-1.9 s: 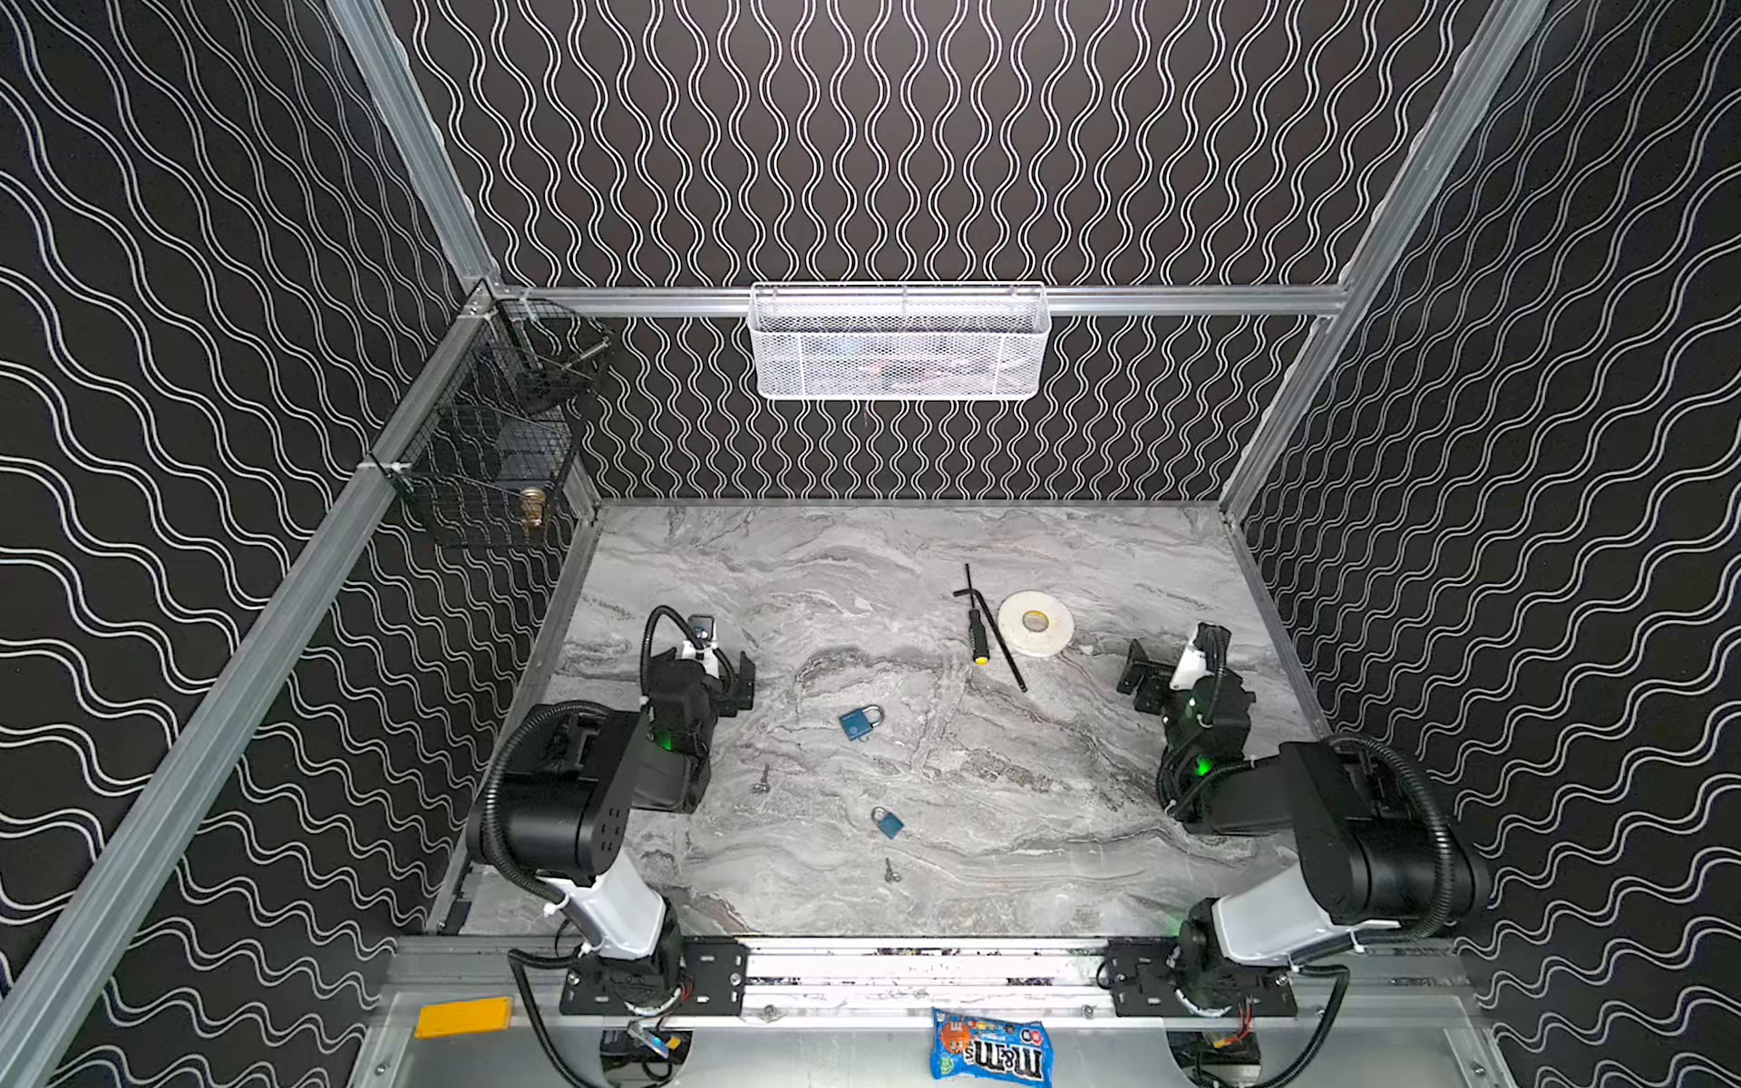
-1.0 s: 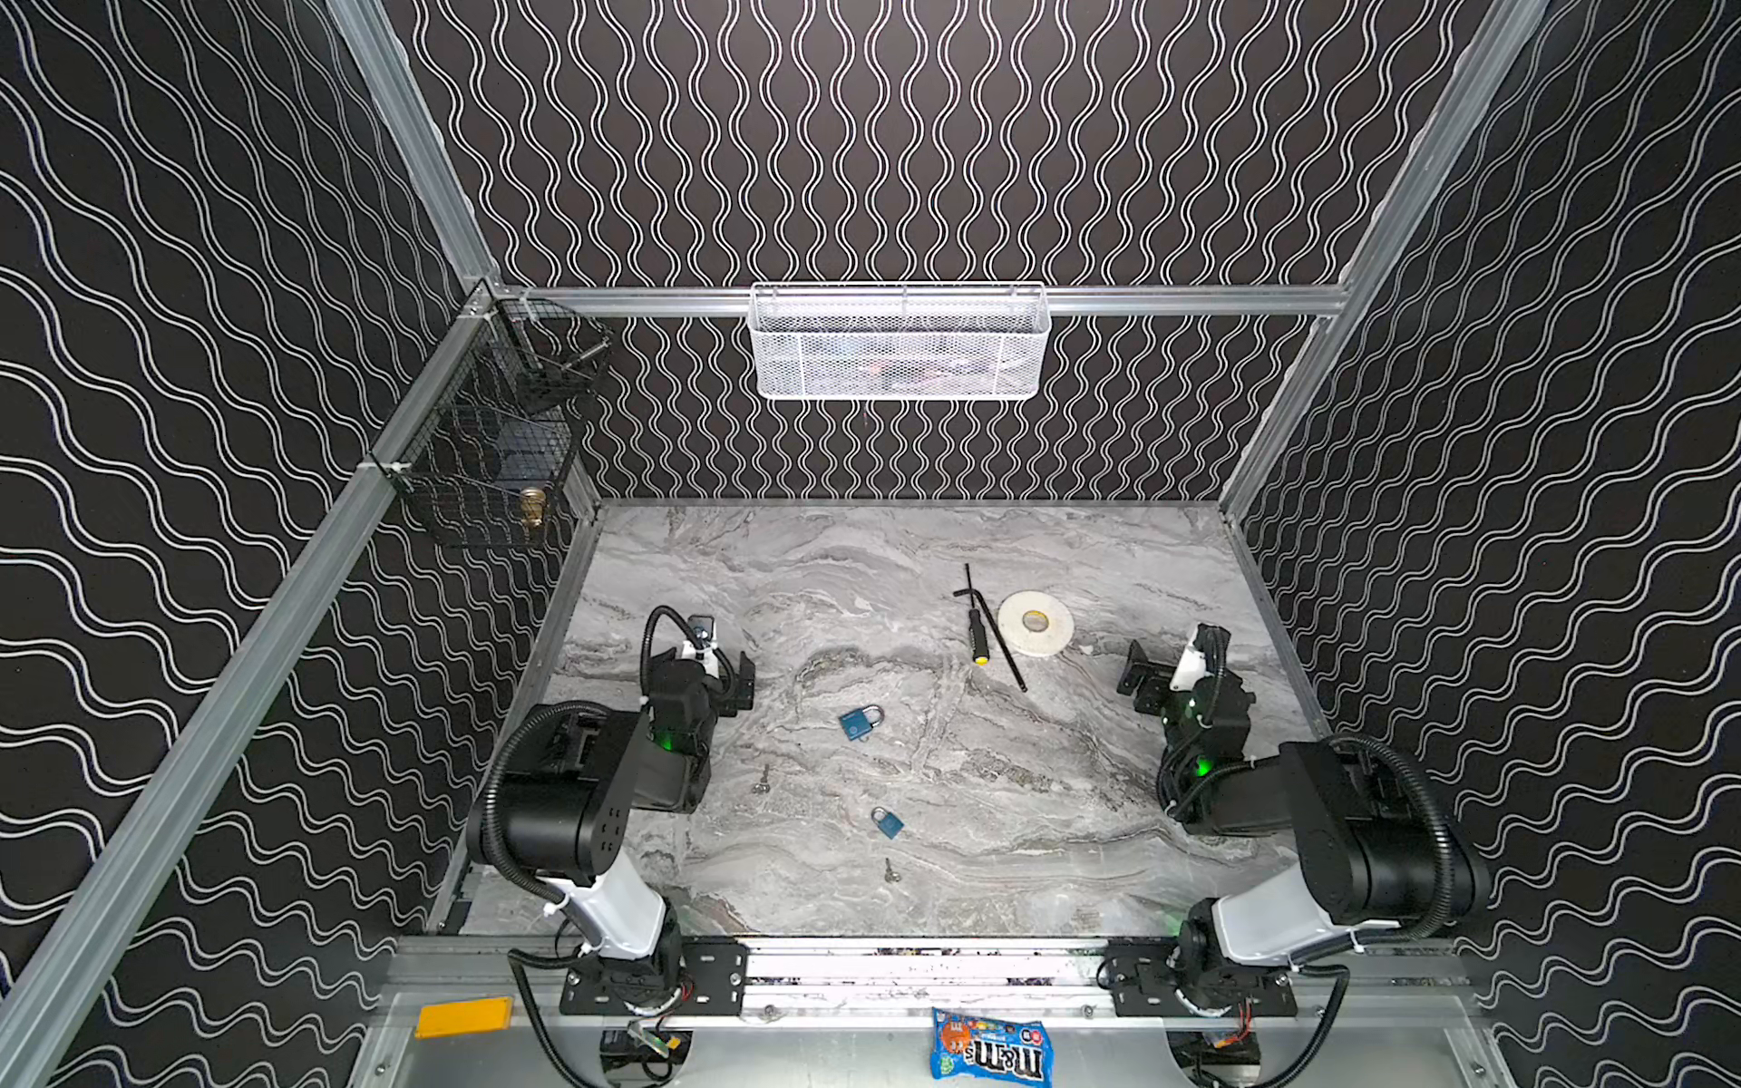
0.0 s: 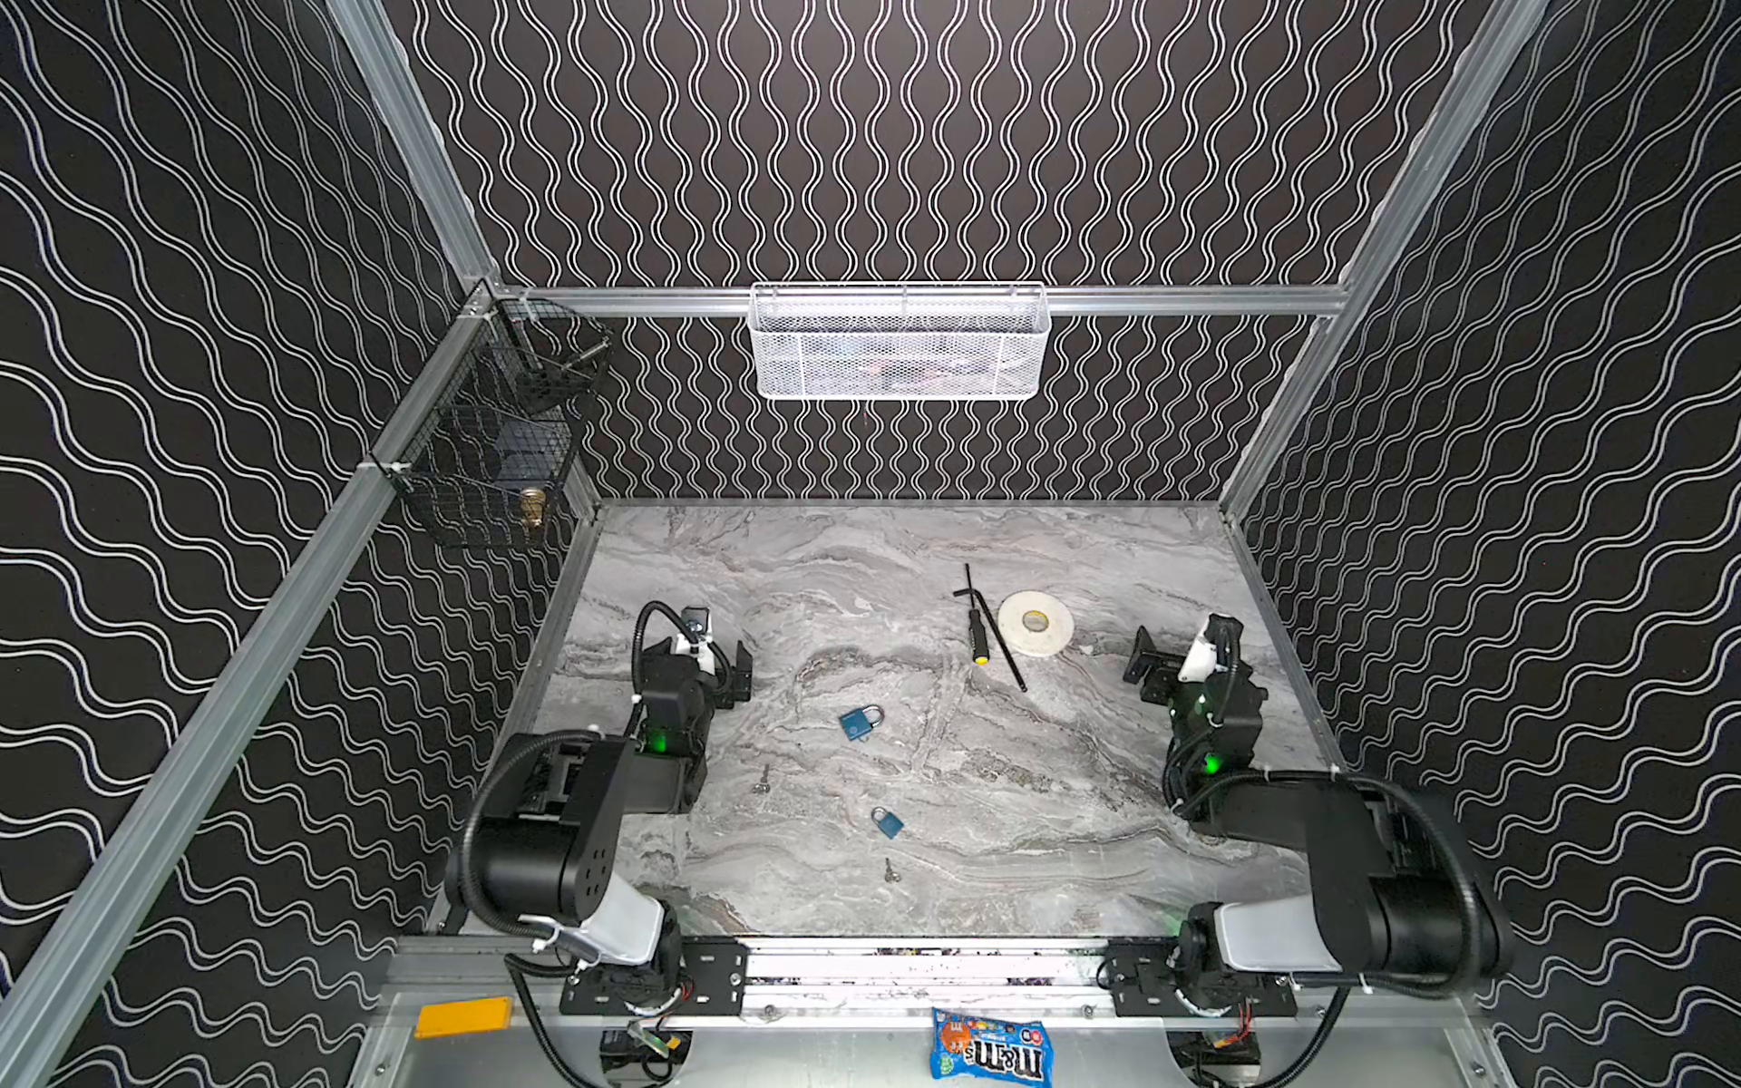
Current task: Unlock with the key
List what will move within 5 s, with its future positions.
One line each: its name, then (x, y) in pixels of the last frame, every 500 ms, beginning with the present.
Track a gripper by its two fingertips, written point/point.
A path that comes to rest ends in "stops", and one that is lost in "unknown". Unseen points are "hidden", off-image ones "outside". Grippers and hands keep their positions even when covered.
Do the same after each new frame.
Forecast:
left gripper: (748, 650)/(707, 650) (748, 641)/(713, 642) (748, 632)/(719, 634) (789, 657)/(760, 649) (831, 712)/(801, 695) (831, 747)/(801, 724) (824, 759)/(792, 734) (818, 761)/(787, 737) (816, 762)/(786, 737) (825, 738)/(784, 717) (835, 677)/(779, 665)
right gripper: (1137, 634)/(1178, 642) (1113, 638)/(1151, 639) (1089, 643)/(1124, 635) (1015, 679)/(1045, 664) (943, 787)/(968, 764) (898, 861)/(920, 836) (881, 879)/(903, 860) (884, 876)/(896, 866) (884, 876)/(893, 868) (888, 849)/(896, 840) (870, 763)/(878, 757)

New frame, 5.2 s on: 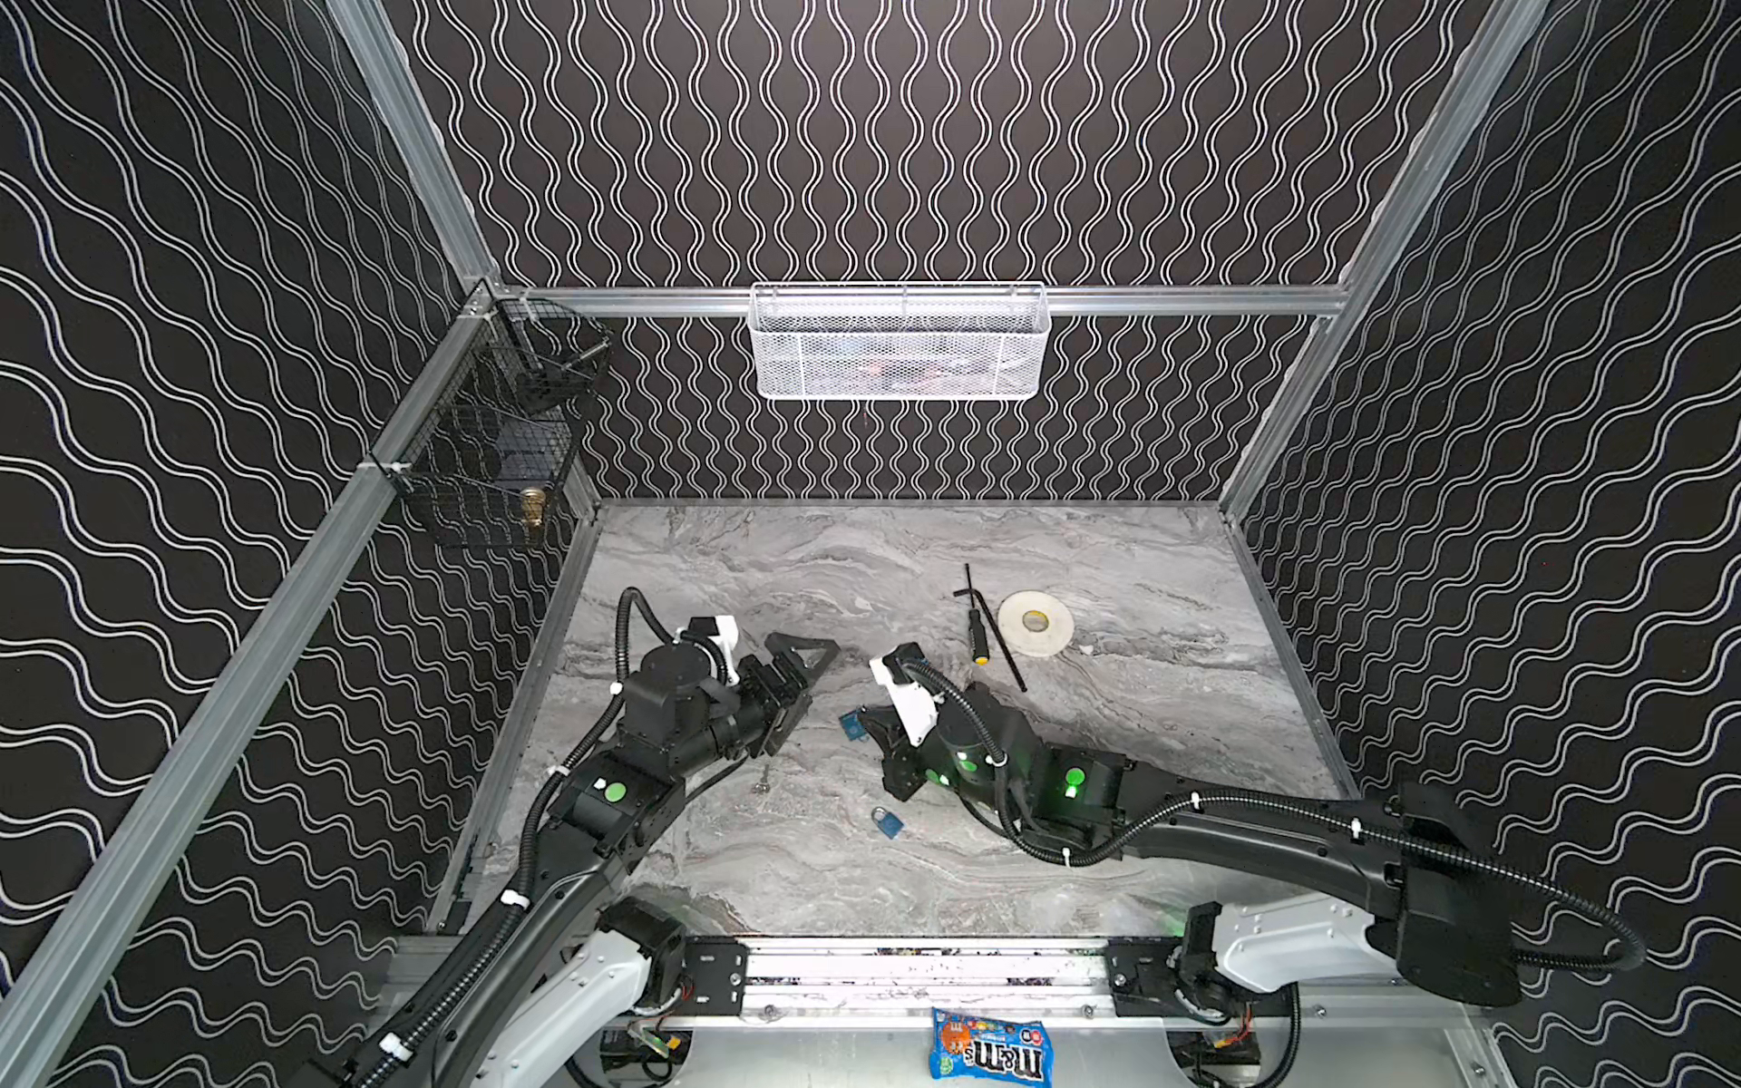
small silver key: hidden (822, 661) hidden (817, 659) (827, 663) (831, 660) (838, 656) (854, 653) stops
left gripper: (838, 645)/(775, 636) (843, 609)/(775, 607) (838, 596)/(770, 604) (835, 607)/(783, 617) (832, 618)/(812, 642) (833, 627)/(828, 645) (839, 620)/(834, 641) (856, 609)/(848, 638) (873, 609)/(861, 638) stops
right gripper: (857, 715)/(865, 710) (824, 666)/(830, 658) (811, 661)/(816, 653) (820, 664)/(825, 656) (830, 672)/(835, 663) (832, 670)/(843, 660) (846, 666)/(869, 648) (867, 660)/(893, 637) (868, 663)/(882, 644) (856, 660)/(866, 648) (855, 655)/(860, 650)

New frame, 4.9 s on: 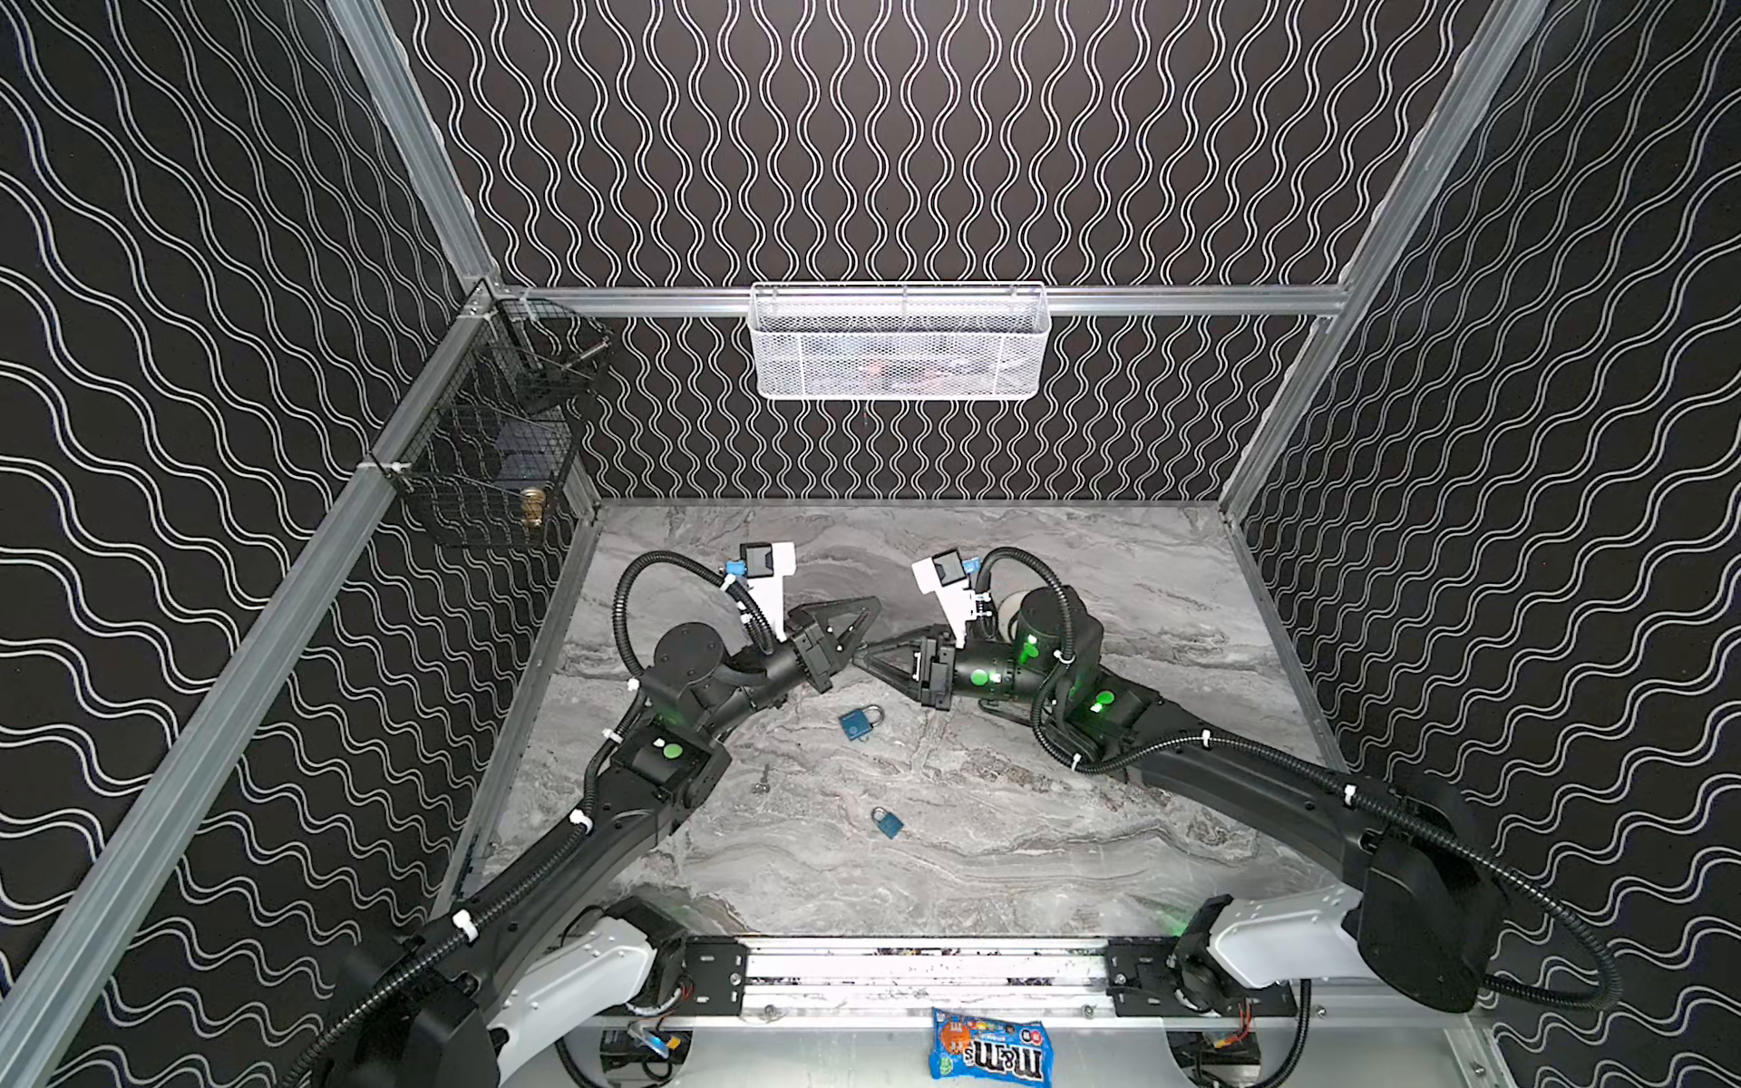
small silver key: (857, 650) (857, 647) (869, 645) (905, 672) (937, 734) (942, 764) (949, 758) (960, 756) hidden hidden hidden
left gripper: (879, 601)/(865, 634) (879, 596)/(868, 623) (883, 593)/(863, 594) (869, 617)/(846, 616) (877, 734)/(849, 716) (902, 819)/(869, 809) (912, 837)/(861, 835) stops
right gripper: (854, 656)/(860, 650) (857, 653)/(862, 647) (873, 651)/(878, 645) (910, 679)/(915, 673) (942, 750)/(945, 742) (947, 780)/(950, 772) (954, 774)/(956, 766) (965, 769)/(967, 761) (973, 768)/(976, 760) stops

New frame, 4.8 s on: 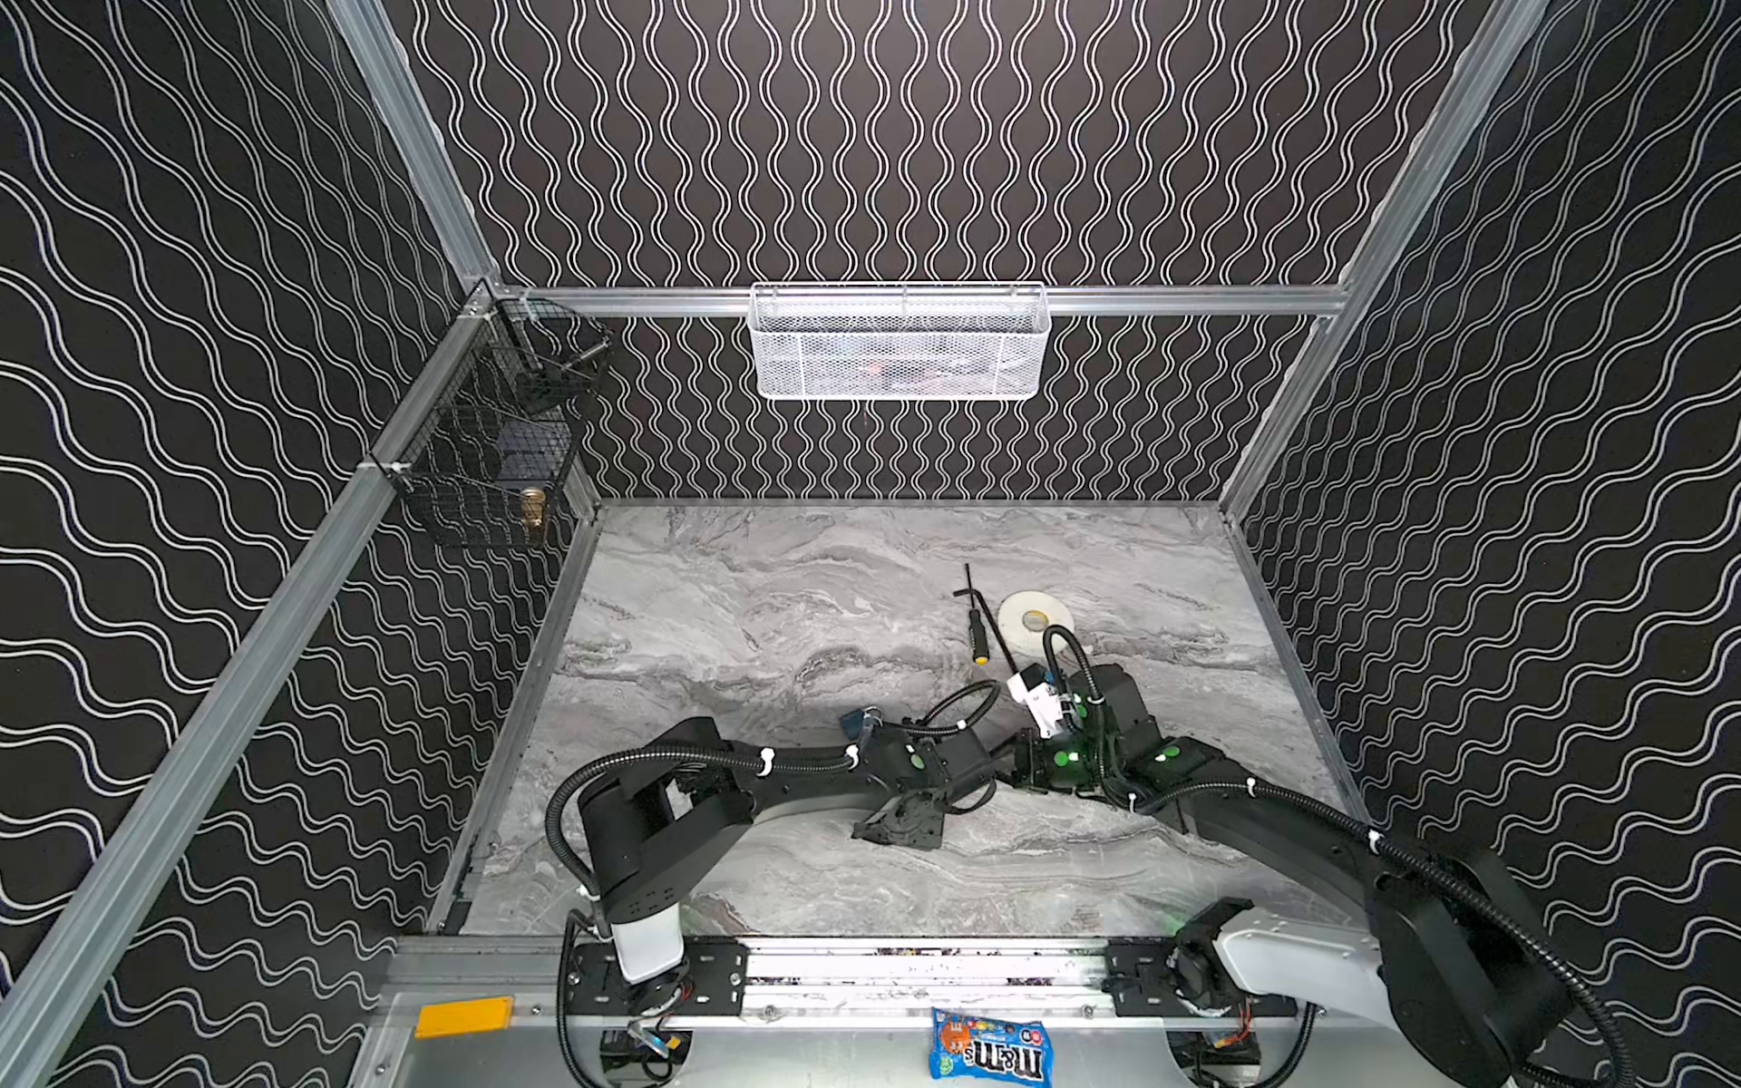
small silver key: hidden hidden hidden hidden hidden hidden (952, 764) (910, 753) (880, 743) stops
left gripper: (925, 840)/(857, 835) (915, 840)/(857, 835) (906, 838)/(866, 832) (900, 835)/(873, 830) (900, 834)/(873, 829) (895, 822)/(871, 817) (895, 758)/(873, 752) (887, 743)/(867, 737) stops
right gripper: (985, 767)/(987, 759) (985, 767)/(987, 759) (986, 767)/(989, 759) (987, 767)/(990, 759) (987, 767)/(990, 759) (980, 763)/(983, 755) (955, 777)/(960, 769) (911, 767)/(916, 758) (880, 756)/(884, 748) stops

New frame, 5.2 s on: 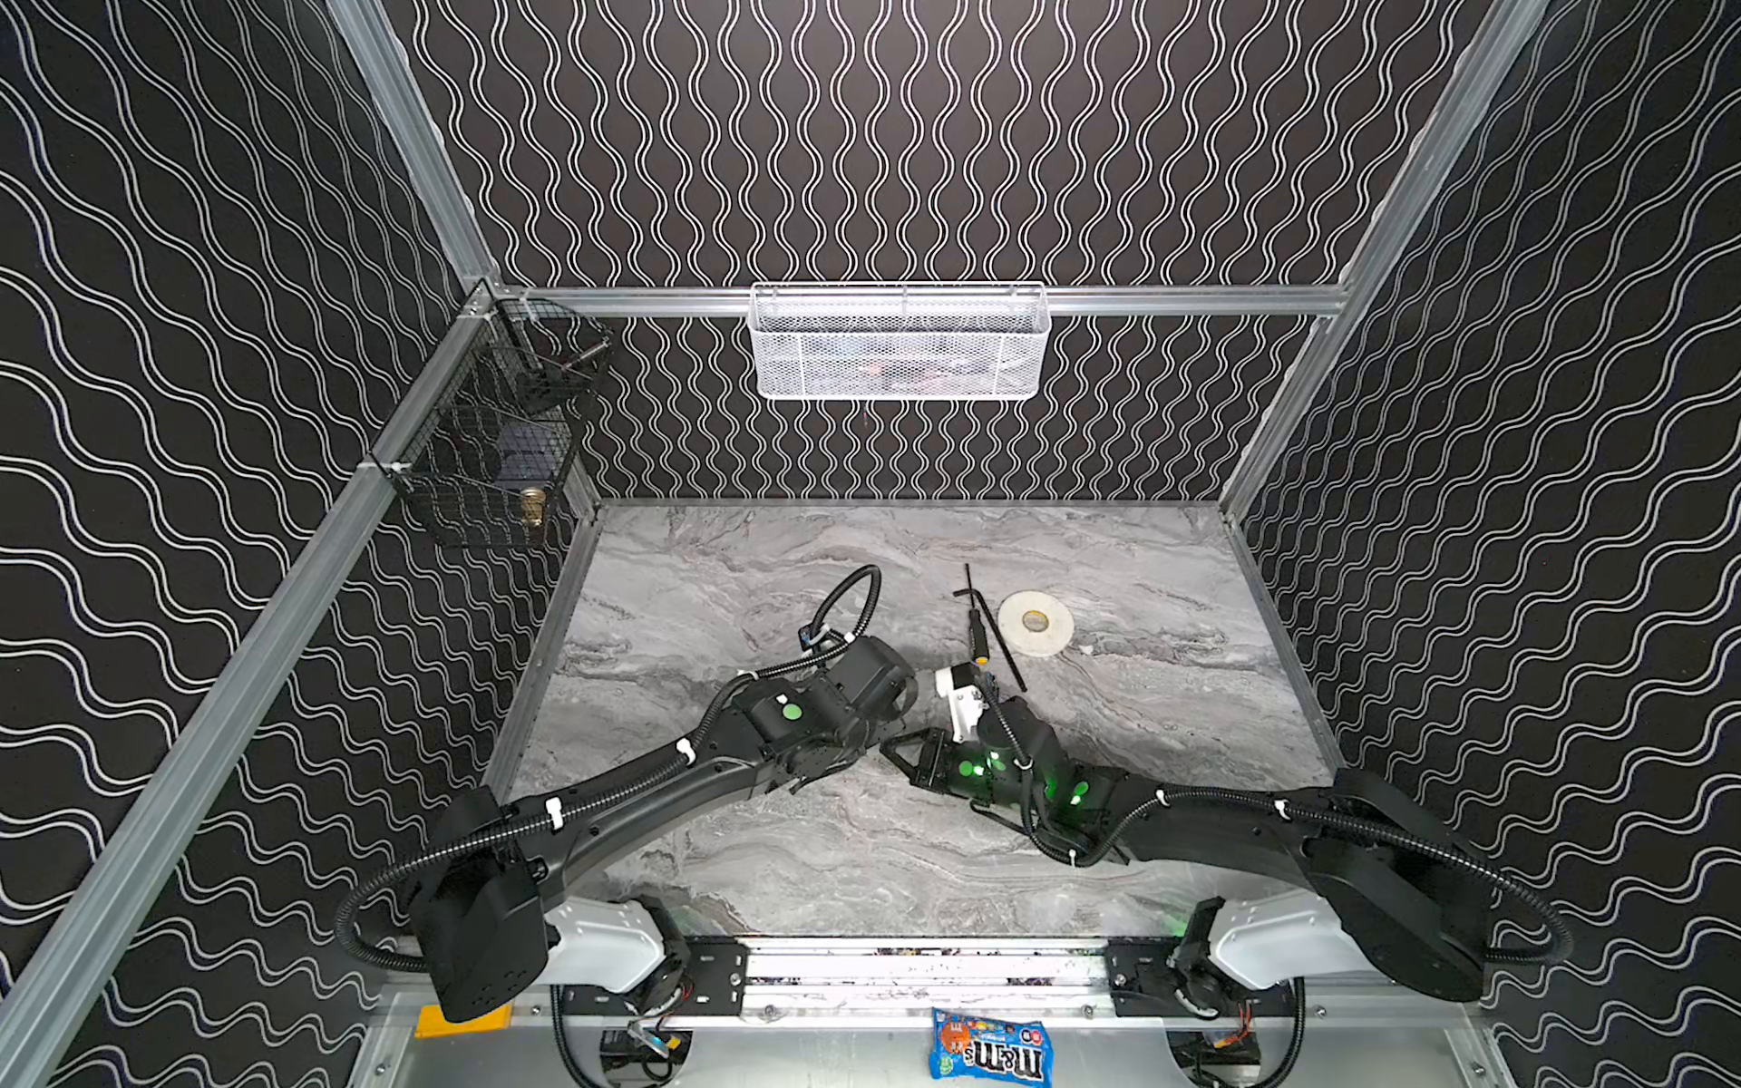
right gripper: (879, 748)/(884, 743) (876, 743)/(881, 737) (881, 737)/(887, 729) (879, 733)/(885, 724) (879, 729)/(884, 721) (879, 729)/(884, 720) (879, 723)/(884, 715) (882, 721)/(887, 712) stops

